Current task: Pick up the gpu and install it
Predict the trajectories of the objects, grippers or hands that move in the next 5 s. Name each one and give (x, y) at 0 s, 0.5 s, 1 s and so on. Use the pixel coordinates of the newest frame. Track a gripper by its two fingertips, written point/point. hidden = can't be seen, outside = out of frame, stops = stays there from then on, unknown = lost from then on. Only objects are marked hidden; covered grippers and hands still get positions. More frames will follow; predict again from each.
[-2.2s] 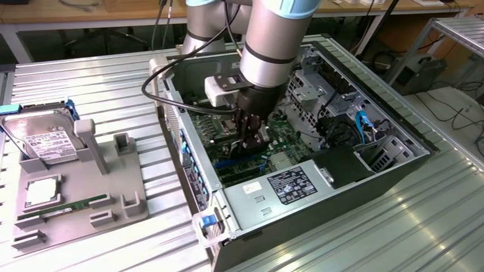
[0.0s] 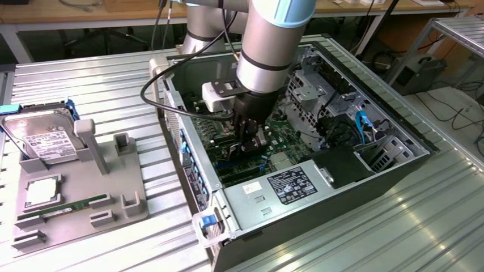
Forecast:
gripper: (237, 148)/(241, 154) (237, 148)/(241, 154) (237, 145)/(242, 154) (238, 138)/(243, 147) (239, 135)/(244, 143) (241, 139)/(241, 139) (238, 140)/(238, 140) (237, 142)/(237, 142) (237, 144)/(237, 144) stops

